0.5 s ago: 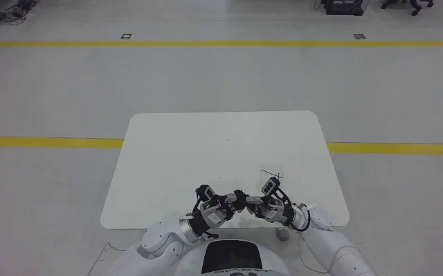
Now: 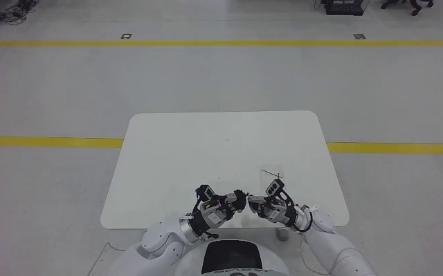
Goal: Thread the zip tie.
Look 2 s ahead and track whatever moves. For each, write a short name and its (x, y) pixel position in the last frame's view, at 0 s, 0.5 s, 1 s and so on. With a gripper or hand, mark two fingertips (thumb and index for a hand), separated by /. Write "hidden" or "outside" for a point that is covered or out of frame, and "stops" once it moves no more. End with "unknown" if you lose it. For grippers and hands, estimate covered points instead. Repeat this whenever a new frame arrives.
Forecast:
black zip tie: (260, 196) (258, 190) (253, 181) (249, 176) (246, 174)
robot's left gripper: (245, 194)/(244, 194) (245, 194)/(244, 194) (238, 185)/(238, 185) (229, 178)/(229, 178) (229, 178)/(229, 178)
robot's right gripper: (247, 198)/(247, 198) (268, 178)/(249, 199) (280, 172)/(254, 195) (286, 170)/(257, 190) (286, 170)/(257, 190)

